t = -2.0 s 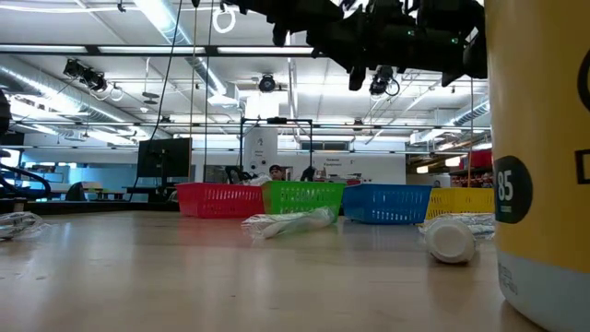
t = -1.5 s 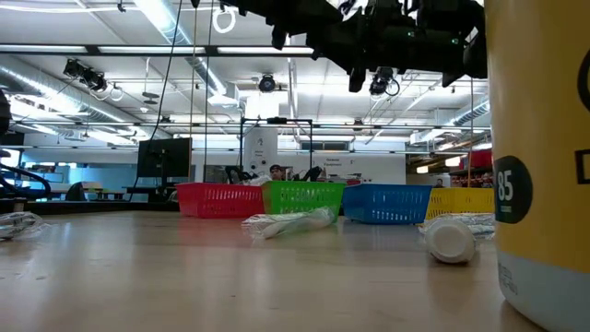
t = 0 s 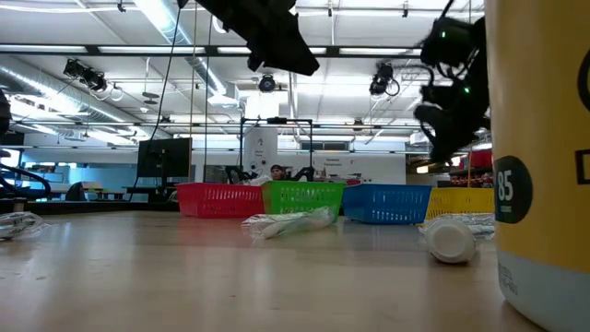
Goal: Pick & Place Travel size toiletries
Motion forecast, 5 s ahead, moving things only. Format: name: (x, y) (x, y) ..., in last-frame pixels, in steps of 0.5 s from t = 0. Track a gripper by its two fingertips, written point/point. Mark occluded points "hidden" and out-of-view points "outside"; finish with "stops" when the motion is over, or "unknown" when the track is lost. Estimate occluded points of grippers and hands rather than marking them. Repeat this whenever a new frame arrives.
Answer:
wrapped green and white toothbrush: (289, 222) (289, 222) (289, 222) (289, 222) (289, 222) (289, 222) (289, 222) (289, 223) (289, 222) (283, 220) (248, 219)
robot's left gripper: (312, 73)/(317, 68) (312, 73)/(317, 68) (312, 73)/(317, 68) (304, 83)/(308, 80) (281, 100)/(286, 97) (216, 121)/(218, 121) (236, 140)/(242, 136) (289, 197)/(298, 192) (292, 222)/(301, 221) (286, 222)/(287, 222) (237, 164)/(237, 164)
robot's right gripper: (433, 161)/(436, 161) (449, 194)/(452, 193) (461, 206)/(466, 204) (448, 188)/(455, 187) (427, 157)/(432, 159) (420, 147)/(418, 153) (420, 149)/(416, 155) (414, 147)/(411, 155) (406, 142)/(403, 149) stops

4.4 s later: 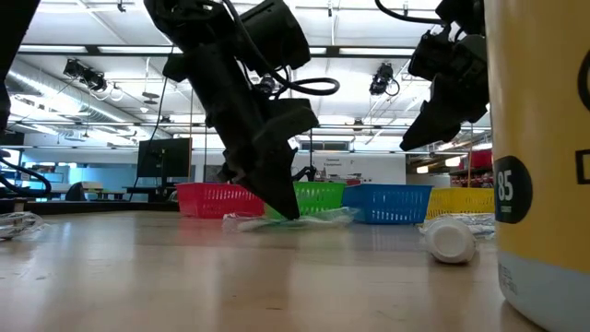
wrapped green and white toothbrush: (289, 220) (255, 219) (220, 218) (199, 218) (197, 215) (198, 183) (222, 142) (248, 151) (246, 165) (244, 178) (243, 184)
robot's left gripper: (288, 225)/(289, 225) (252, 179)/(252, 179) (216, 113)/(216, 113) (214, 202)/(214, 203) (212, 233)/(211, 235) (207, 180)/(208, 180) (238, 140)/(239, 140) (253, 169)/(254, 170) (240, 180)/(242, 182) (222, 180)/(225, 185) (226, 126)/(232, 125)
robot's right gripper: (406, 142)/(403, 149) (406, 142)/(403, 149) (406, 142)/(403, 149) (406, 142)/(403, 149) (406, 142)/(403, 149) (406, 143)/(403, 150) (406, 142)/(403, 149) (406, 143)/(403, 149) (407, 143)/(404, 150) (401, 136)/(399, 144) (397, 132)/(395, 141)

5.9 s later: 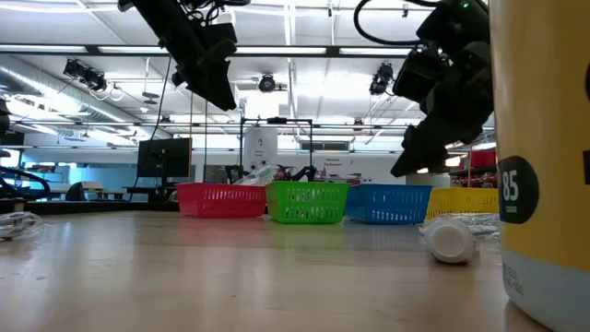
slim dark toiletry in clear wrapper: (13, 225) (13, 225) (13, 225) (13, 225) (13, 225) (13, 225) (20, 227) (96, 211) (172, 196) (232, 166) (282, 125)
robot's left gripper: (228, 109)/(234, 108) (214, 127)/(221, 124) (184, 142)/(190, 134) (176, 136)/(181, 127) (111, 123)/(115, 107) (4, 153)/outside outside (59, 237)/(60, 238) (139, 218)/(141, 219) (271, 148)/(273, 148) (308, 107)/(311, 107)
robot's right gripper: (406, 159)/(394, 175) (401, 170)/(393, 183) (401, 171)/(392, 184) (399, 172)/(391, 184) (397, 174)/(390, 185) (397, 174)/(391, 185) (396, 173)/(389, 184) (396, 172)/(389, 183) (377, 152)/(371, 164) (342, 111)/(348, 133) (332, 93)/(338, 115)

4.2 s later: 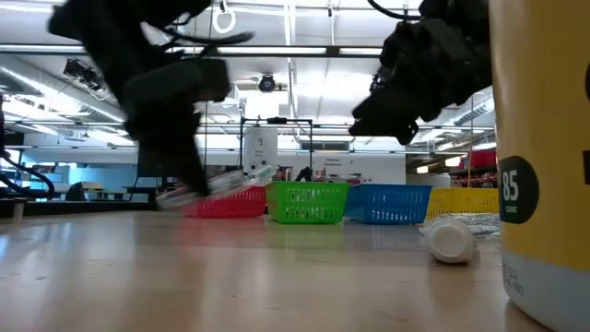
slim dark toiletry in clear wrapper: (203, 190) (252, 149) (302, 109) (313, 98) (315, 95) (316, 93) (339, 131) (383, 175) hidden hidden hidden
robot's left gripper: (203, 196)/(205, 195) (290, 127)/(293, 127) (311, 104)/(314, 104) (318, 94)/(322, 94) (320, 91)/(323, 91) (319, 92)/(323, 91) (315, 96)/(323, 95) (310, 104)/(319, 102) (306, 108)/(315, 108) (298, 118)/(306, 119) (294, 123)/(302, 125)
robot's right gripper: (354, 118)/(351, 134) (336, 98)/(341, 122) (327, 76)/(332, 99) (326, 78)/(331, 94) (326, 75)/(328, 82) (327, 78)/(328, 84) (343, 113)/(346, 117) (377, 163)/(382, 166) (370, 179)/(375, 181) (373, 172)/(382, 176) (437, 166)/(439, 175)

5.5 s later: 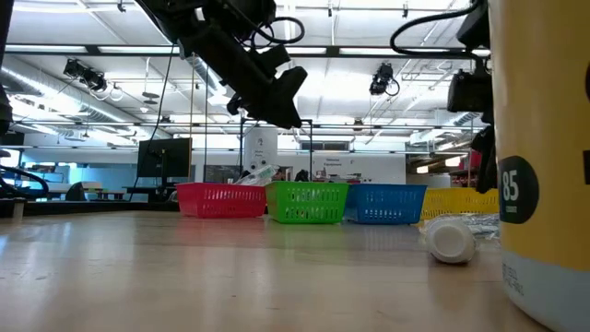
white toiletry in clear wrapper: (470, 222) (467, 223) (465, 223) (429, 185) (397, 153) (368, 131) (339, 109) (333, 104) (308, 136) (295, 170) hidden
robot's left gripper: (290, 127)/(300, 126) (290, 127)/(300, 126) (290, 127)/(300, 126) (290, 130)/(299, 129) (281, 124)/(287, 121) (307, 104)/(314, 94) (309, 102)/(315, 92) (314, 95)/(314, 94) (294, 118)/(294, 118) (287, 157)/(287, 157) (279, 180)/(279, 180)
robot's right gripper: (489, 185)/(480, 192) (515, 217)/(502, 220) (519, 233)/(505, 233) (506, 221)/(500, 223) (407, 147)/(406, 150) (366, 140)/(367, 140) (356, 121)/(357, 121) (355, 121)/(357, 121) (377, 162)/(382, 163) (386, 173)/(390, 175) (385, 172)/(389, 174)

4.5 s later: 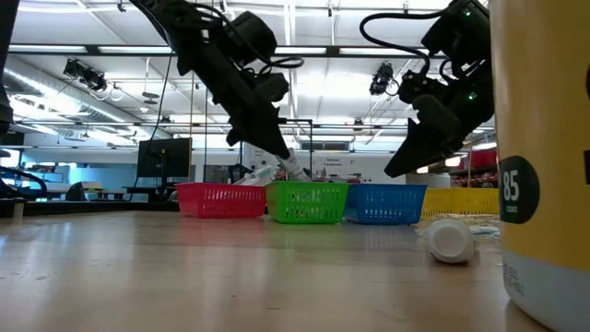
small grey tube: hidden hidden hidden hidden hidden hidden hidden hidden (516, 237) (513, 232) (473, 194)
robot's left gripper: (287, 157)/(287, 157) (279, 180)/(279, 180) (287, 175)/(290, 174) (294, 128)/(298, 127) (291, 126)/(296, 124) (288, 130)/(293, 127) stops
robot's right gripper: (386, 173)/(390, 175) (385, 172)/(389, 174) (386, 173)/(390, 174) (407, 174)/(406, 177) (445, 195)/(441, 196) (485, 194)/(472, 198) (540, 182)/(508, 186) (567, 183)/(527, 188) (572, 246)/(532, 241) (558, 253)/(530, 247) (492, 177)/(477, 176)

